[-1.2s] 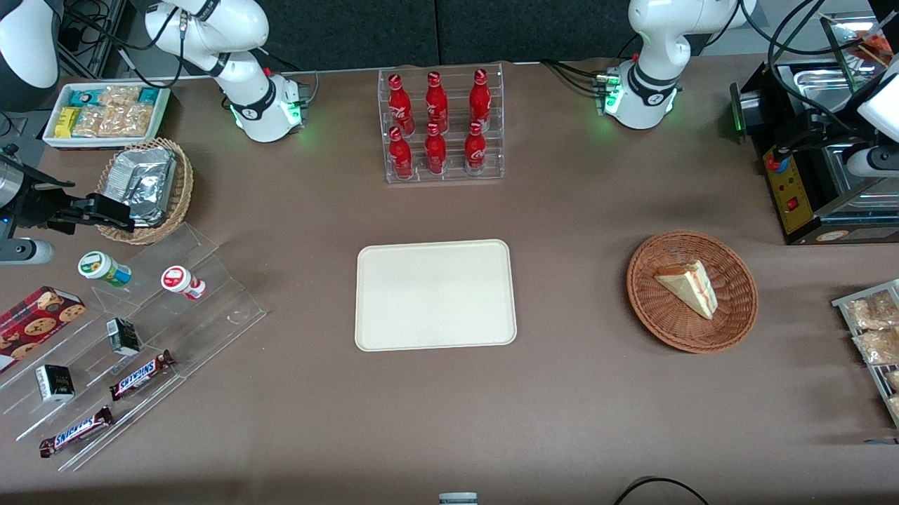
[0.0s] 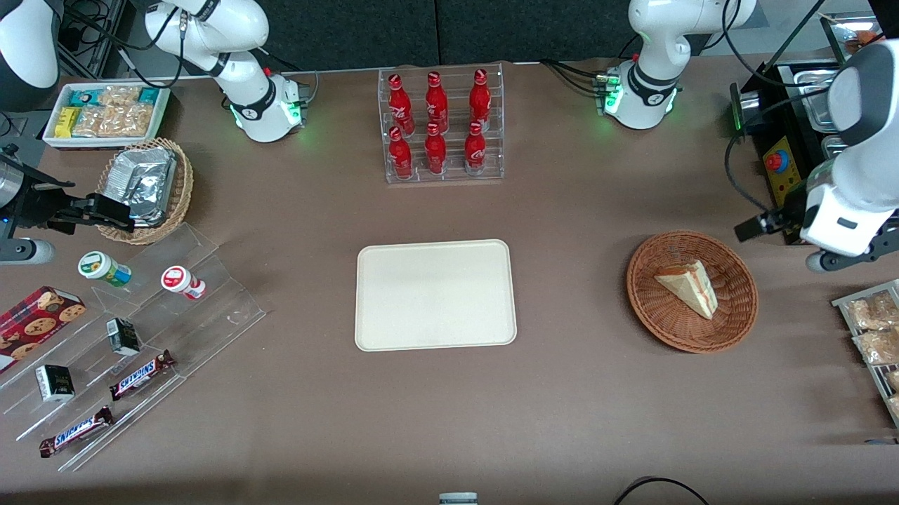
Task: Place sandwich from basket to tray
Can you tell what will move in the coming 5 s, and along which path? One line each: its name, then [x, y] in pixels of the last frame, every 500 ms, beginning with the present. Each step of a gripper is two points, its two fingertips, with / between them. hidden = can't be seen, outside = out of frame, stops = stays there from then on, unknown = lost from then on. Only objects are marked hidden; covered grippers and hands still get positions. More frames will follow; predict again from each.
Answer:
triangular sandwich: [690, 288] [690, 288] [690, 288] [690, 288] [690, 289] [690, 290] [697, 281] [700, 267] [627, 256] [544, 266] [488, 284]
gripper: [741, 236]/[789, 219] [711, 270]/[744, 245] [696, 279]/[720, 251] [685, 286]/[704, 259] [677, 292]/[696, 266] [678, 288]/[688, 274] [684, 277]/[689, 271] [694, 253]/[702, 247] [612, 228]/[622, 224] [536, 232]/[546, 230] [472, 251]/[482, 250]

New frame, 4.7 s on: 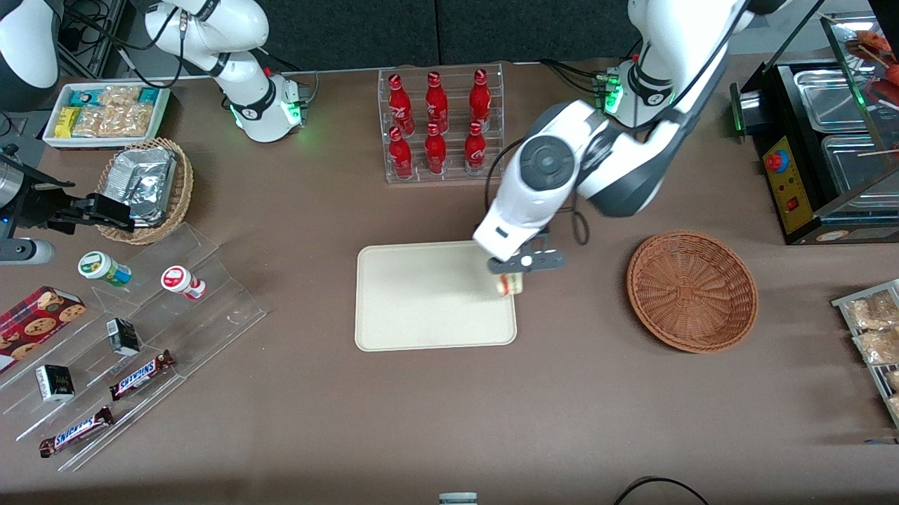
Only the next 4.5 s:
triangular sandwich: [507, 278] [469, 290] [464, 301] stops
gripper: [499, 244]/[509, 243] [462, 261]/[471, 260] [458, 279]/[467, 278] [456, 283]/[468, 282] [448, 282]/[478, 280] [457, 274]/[498, 266] [515, 255]/[560, 236] [577, 230]/[627, 209] [670, 186]/[728, 172] [746, 150]/[809, 146]

